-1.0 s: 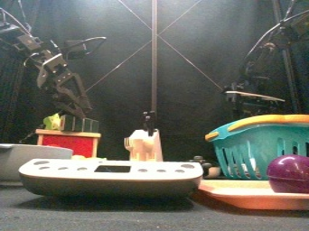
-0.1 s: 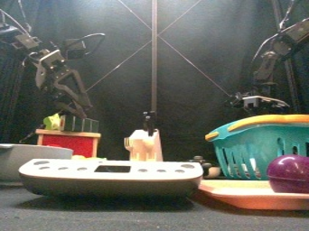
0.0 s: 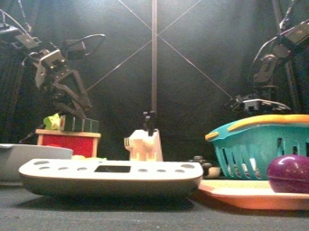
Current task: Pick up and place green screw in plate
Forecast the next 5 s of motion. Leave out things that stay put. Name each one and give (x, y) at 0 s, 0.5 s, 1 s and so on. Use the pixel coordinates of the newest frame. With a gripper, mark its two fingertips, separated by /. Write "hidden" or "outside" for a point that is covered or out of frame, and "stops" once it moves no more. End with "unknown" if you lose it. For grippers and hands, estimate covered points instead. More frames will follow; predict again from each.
left gripper: (84, 118)/(91, 108) (83, 119)/(91, 110) (83, 120)/(91, 110) (83, 120)/(91, 110) (82, 118)/(89, 108) (79, 116)/(86, 105) (79, 116)/(86, 105) (79, 116)/(85, 105) (79, 116)/(85, 105) (79, 115)/(86, 103) (78, 113)/(86, 100)
right gripper: (259, 161)/(253, 162) (256, 166)/(250, 167) (256, 170)/(249, 170) (255, 173)/(247, 172) (250, 170)/(242, 170) (243, 165)/(236, 165) (245, 168)/(238, 168) (246, 174)/(240, 173) (245, 174)/(242, 174) (243, 163)/(241, 162) (242, 149)/(239, 149)

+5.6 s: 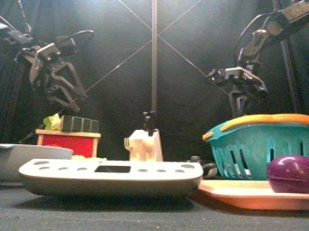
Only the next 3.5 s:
wooden screw with green head: hidden hidden hidden (239, 106) (241, 132) (235, 155) (226, 169) (227, 174)
left gripper: (78, 111)/(86, 97) (79, 109)/(86, 95) (80, 108)/(87, 92) (82, 107)/(87, 90) (82, 105)/(87, 87) (83, 102)/(86, 82) (83, 101)/(84, 80) (82, 102)/(83, 81)
right gripper: (240, 134)/(238, 134) (240, 126)/(238, 126) (239, 117)/(238, 118) (239, 109)/(238, 110) (240, 136)/(237, 137) (233, 159)/(231, 159) (226, 174)/(223, 173) (228, 179)/(225, 178)

